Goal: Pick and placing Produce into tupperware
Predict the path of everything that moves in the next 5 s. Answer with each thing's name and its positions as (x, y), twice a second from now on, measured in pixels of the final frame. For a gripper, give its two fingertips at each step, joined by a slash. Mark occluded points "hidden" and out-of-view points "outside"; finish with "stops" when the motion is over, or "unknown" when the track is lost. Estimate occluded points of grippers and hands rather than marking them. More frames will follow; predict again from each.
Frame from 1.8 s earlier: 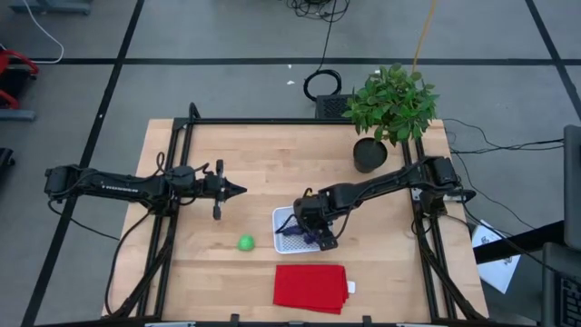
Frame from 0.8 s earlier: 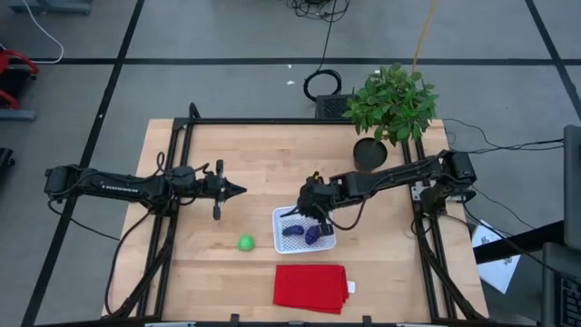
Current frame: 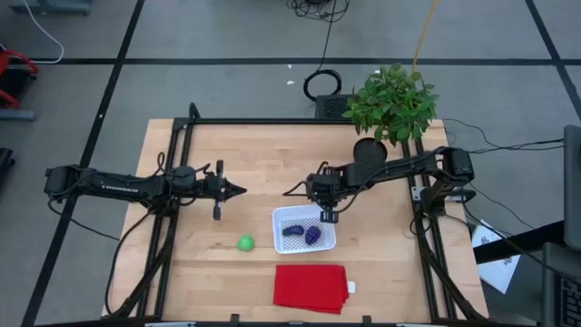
robot's left gripper: (247, 191)/(247, 191) (247, 191)/(247, 191) (247, 190)/(247, 191) (247, 191)/(247, 191) (247, 191)/(247, 191) (247, 191)/(247, 191) (247, 191)/(247, 191) (247, 191)/(247, 191) (247, 205)/(247, 206) (236, 216)/(235, 217) (235, 218)/(235, 218)
robot's right gripper: (320, 199)/(320, 199) (322, 208)/(322, 208) (317, 199)/(317, 199) (329, 195)/(329, 195) (346, 199)/(346, 199) (350, 196)/(350, 196) (355, 196)/(355, 196) stops

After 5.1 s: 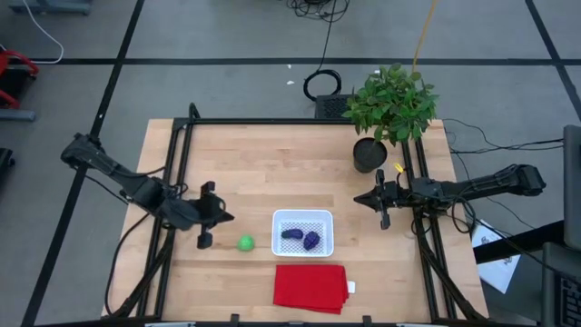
robot's left gripper: (234, 218)/(234, 218) (235, 231)/(235, 233) (237, 231)/(238, 250) (242, 228)/(244, 252) (242, 229)/(245, 252) (245, 228)/(249, 250) (248, 233)/(250, 256) (250, 232)/(252, 255) (250, 234)/(250, 253) (250, 238)/(250, 251) (249, 226)/(249, 239)

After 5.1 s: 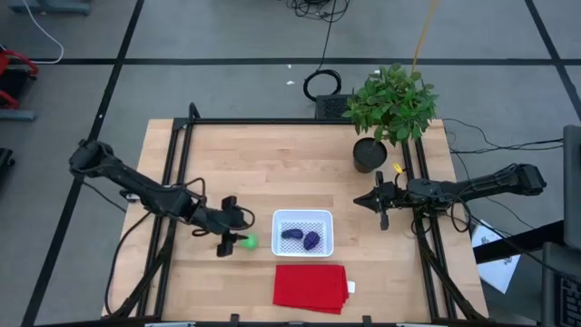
green round fruit: (250, 241) (248, 244) (246, 247) (245, 245) (245, 244) (245, 245) (245, 246) (246, 245) (248, 244) (251, 240) (259, 233)
robot's left gripper: (249, 227)/(248, 238) (244, 227)/(244, 240) (245, 236)/(238, 261) (246, 234)/(241, 259) (248, 231)/(247, 255) (248, 231)/(247, 254) (247, 232)/(246, 256) (249, 238)/(248, 254) (250, 238)/(249, 252) (256, 234)/(254, 247) (266, 227)/(263, 241)

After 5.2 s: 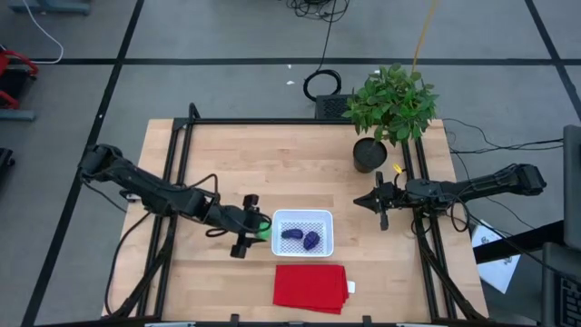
green round fruit: (262, 231) (274, 223) (287, 232) (297, 239) (296, 237) stops
purple toy eggplant: (292, 233) (292, 233) hidden hidden hidden hidden hidden hidden (288, 223) stops
robot's left gripper: (271, 224)/(267, 240) (281, 219)/(279, 234) (302, 224)/(296, 239) (304, 236)/(294, 247) (303, 239)/(290, 247) (303, 236)/(291, 242) (301, 236)/(289, 243) (303, 233)/(289, 242) (300, 222)/(289, 233) (270, 219)/(269, 221) (268, 209)/(268, 209)

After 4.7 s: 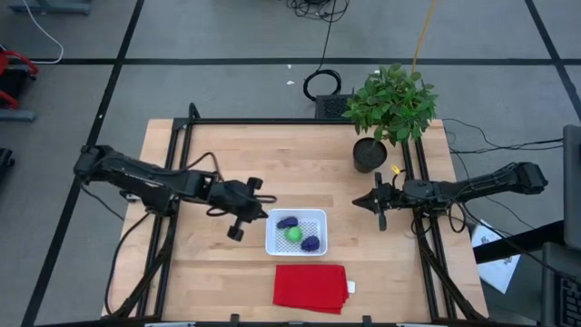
robot's left gripper: (268, 216)/(268, 216) (264, 206)/(264, 206) (256, 212)/(256, 212) (262, 217)/(262, 217) (262, 217)/(262, 217) (261, 216)/(261, 216) (262, 216)/(262, 216) (263, 217)/(263, 217) (253, 213)/(253, 213) (244, 207)/(244, 207) (240, 207)/(240, 207)
robot's right gripper: (353, 201)/(353, 201) (351, 203)/(351, 203) (345, 208)/(345, 208) (336, 216)/(336, 216) (331, 217)/(331, 217) (323, 219)/(323, 219) (323, 219)/(323, 219) (323, 220)/(323, 220) (335, 211)/(335, 211) (345, 203)/(345, 203) (351, 197)/(351, 197)

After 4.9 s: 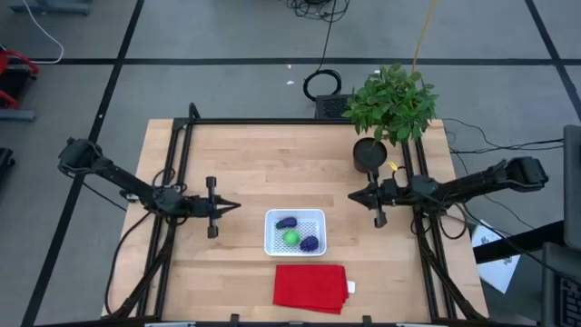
robot's left gripper: (241, 206)/(241, 206) (240, 208)/(240, 208) (228, 195)/(228, 195) (218, 186)/(218, 186) (226, 195)/(226, 195) (230, 190)/(230, 190) (230, 194)/(230, 194) (231, 200)/(231, 200) (232, 201)/(232, 201) stops
robot's right gripper: (349, 197)/(349, 197) (360, 195)/(360, 195) (366, 194)/(366, 194) (371, 194)/(371, 194) (371, 192)/(371, 192) (368, 194)/(368, 194) (366, 194)/(366, 194) (363, 191)/(363, 191) stops

